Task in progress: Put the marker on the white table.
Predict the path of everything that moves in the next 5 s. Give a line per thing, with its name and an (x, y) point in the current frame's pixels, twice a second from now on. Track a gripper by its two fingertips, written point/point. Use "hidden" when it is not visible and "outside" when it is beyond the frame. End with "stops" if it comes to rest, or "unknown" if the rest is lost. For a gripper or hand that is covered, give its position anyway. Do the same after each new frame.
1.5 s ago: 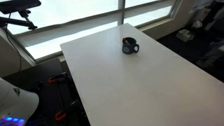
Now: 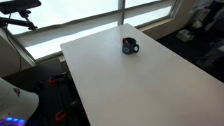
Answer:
gripper: outside outside outside (131, 17)/(121, 11) (130, 30)/(122, 23) (131, 34)/(126, 26) (128, 38)/(125, 30) (129, 40)/(126, 32) (127, 47)/(125, 39) stops

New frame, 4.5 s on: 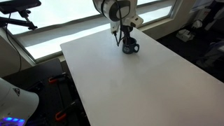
red-capped marker: (128, 44) (128, 44) (128, 44) (129, 44) (129, 44) (129, 43) (129, 42) (129, 39) (134, 24) (160, 25) (159, 47)
gripper: (127, 47)/(126, 39) (128, 47)/(126, 39) (128, 45)/(125, 37) (126, 43)/(124, 37) (127, 42)/(125, 38) (127, 41)/(126, 39) (126, 40)/(125, 39) (125, 36)/(124, 35) (130, 22)/(129, 21) (158, 14)/(156, 12) (156, 49)/(154, 48)

